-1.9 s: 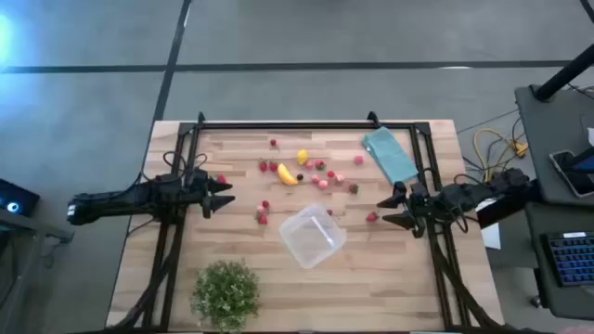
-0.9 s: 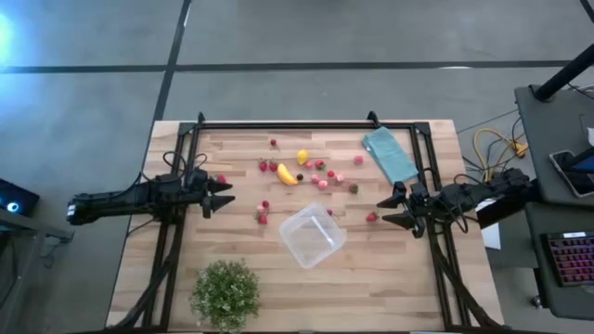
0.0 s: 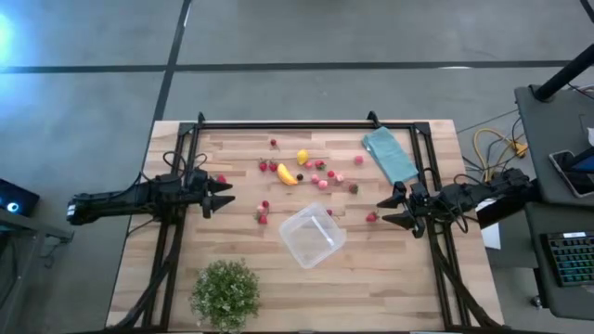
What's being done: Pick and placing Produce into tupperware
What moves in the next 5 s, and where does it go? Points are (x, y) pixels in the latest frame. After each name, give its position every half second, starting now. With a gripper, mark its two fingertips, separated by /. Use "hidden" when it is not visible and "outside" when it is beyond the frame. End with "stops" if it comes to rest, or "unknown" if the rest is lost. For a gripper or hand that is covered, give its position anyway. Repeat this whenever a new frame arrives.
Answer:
robot's right gripper: (382, 217)/(377, 206) (382, 217)/(377, 206) (382, 217)/(377, 206) (382, 217)/(377, 205) (399, 200)/(389, 192) (406, 203)/(395, 193) (384, 218)/(377, 207) (377, 191)/(376, 180) (362, 175)/(371, 166) (371, 191)/(380, 180) (382, 199)/(391, 188)

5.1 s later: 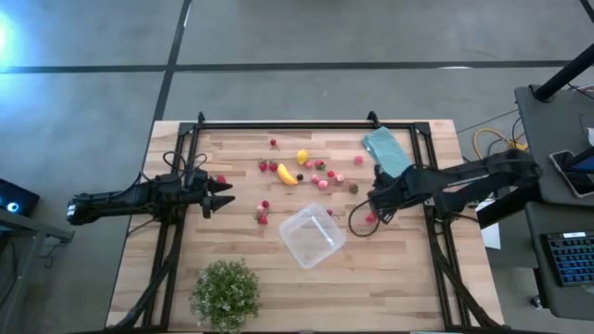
red strawberry: (372, 217) hidden hidden hidden hidden hidden (356, 218) (332, 223) (313, 244) (305, 252) (305, 252)
robot's left gripper: (232, 188)/(236, 198) (232, 188)/(236, 198) (232, 188)/(236, 198) (232, 188)/(236, 198) (232, 188)/(236, 198) (232, 188)/(236, 198) (232, 188)/(236, 198) (232, 188)/(236, 198) (232, 188)/(236, 198) (227, 166)/(223, 177) (204, 139)/(198, 148)
robot's right gripper: (385, 202)/(395, 191) (381, 221)/(381, 207) (375, 222)/(371, 208) (373, 224)/(371, 210) (372, 224)/(371, 210) (372, 220)/(371, 212) (360, 221)/(361, 212) (329, 230)/(329, 221) (322, 238)/(325, 224) (322, 220)/(328, 205) (331, 209)/(337, 194)

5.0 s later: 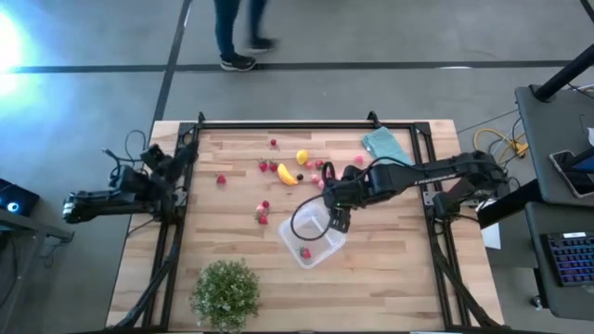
red strawberry: (221, 179) hidden hidden hidden hidden (221, 179) (222, 180) (222, 179) (227, 179) (255, 181) (284, 190)
robot's left gripper: (204, 139)/(198, 148) (222, 149)/(234, 161) (219, 157)/(230, 170) (221, 161)/(228, 175) (221, 173)/(222, 188) (220, 172)/(221, 187) (220, 174)/(220, 188) (223, 174)/(224, 183) (222, 176)/(223, 182) (251, 160)/(252, 168) (291, 190)/(289, 198)
robot's right gripper: (331, 209)/(337, 194) (341, 187)/(347, 171) (358, 178)/(366, 163) (359, 175)/(370, 163) (354, 171)/(366, 162) (353, 171)/(366, 161) (350, 168)/(363, 159) (348, 167)/(361, 158) (348, 168)/(360, 159) (343, 167)/(355, 158) (329, 168)/(338, 161)

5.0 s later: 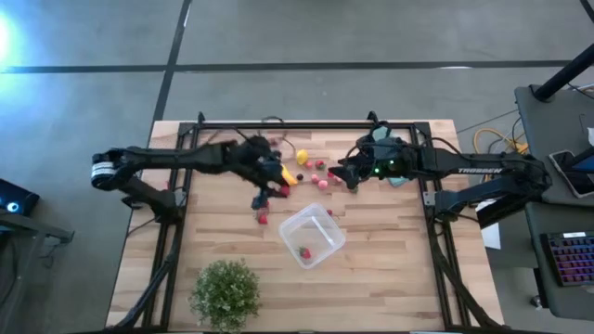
red strawberry: (305, 252) (304, 251) (300, 245) (296, 239) stops
red strawberry: (284, 190) (304, 229) stops
robot's left gripper: (291, 190)/(289, 198) (310, 231)/(307, 239) (309, 226)/(310, 235) (302, 214)/(303, 228) (281, 174)/(283, 188) (266, 163)/(269, 176) (263, 164)/(266, 178) (258, 169)/(260, 184) (230, 162)/(234, 177) (223, 164)/(227, 179) (223, 164)/(227, 179)
robot's right gripper: (329, 168)/(338, 161) (338, 159)/(343, 145) (367, 162)/(376, 148) (387, 166)/(399, 153) (370, 159)/(384, 154) (356, 163)/(369, 158) (351, 164)/(363, 159) (353, 165)/(363, 161) (349, 162)/(359, 158) stops

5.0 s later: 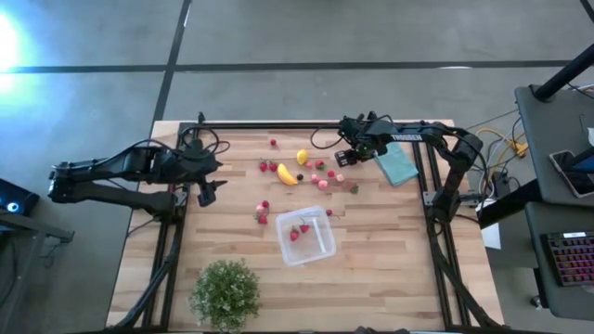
red strawberry: (262, 219) (262, 219) (262, 219) (262, 219) (262, 219) hidden hidden hidden hidden hidden (280, 213)
robot's left gripper: (223, 164)/(227, 179) (231, 168)/(234, 182) (236, 169)/(240, 184) (239, 173)/(243, 187) (249, 188)/(247, 203) (260, 202)/(254, 216) (268, 214)/(262, 227) (268, 215)/(263, 228) (266, 217)/(263, 224) (264, 217)/(262, 224) (289, 204)/(287, 212)
robot's right gripper: (351, 161)/(357, 160) (342, 176)/(348, 173) (325, 219)/(329, 213) (313, 238)/(314, 228) (304, 209)/(313, 192) (345, 150)/(362, 139) (365, 149)/(382, 138) stops

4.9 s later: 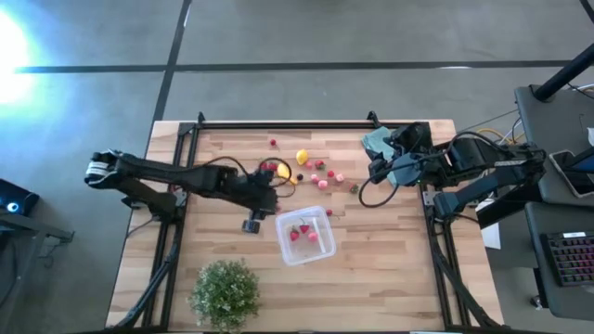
red strawberry: (275, 210) (301, 227) (303, 238) (301, 246) stops
robot's left gripper: (280, 203)/(278, 211) (305, 224)/(304, 231) (306, 222)/(307, 234) (297, 206)/(300, 221) (286, 182)/(291, 195) (278, 158)/(284, 171) (263, 173)/(269, 185) (264, 173)/(269, 185) (261, 176)/(265, 189) (259, 181)/(263, 194) (260, 181)/(265, 193)
robot's right gripper: (367, 150)/(383, 140) (367, 156)/(381, 144) (367, 162)/(380, 148) (371, 161)/(384, 147) (370, 160)/(383, 147) (364, 157)/(377, 145) (366, 148)/(380, 137) (364, 137)/(379, 129) (353, 137)/(369, 128) (345, 138)/(361, 130) (344, 141)/(358, 133)

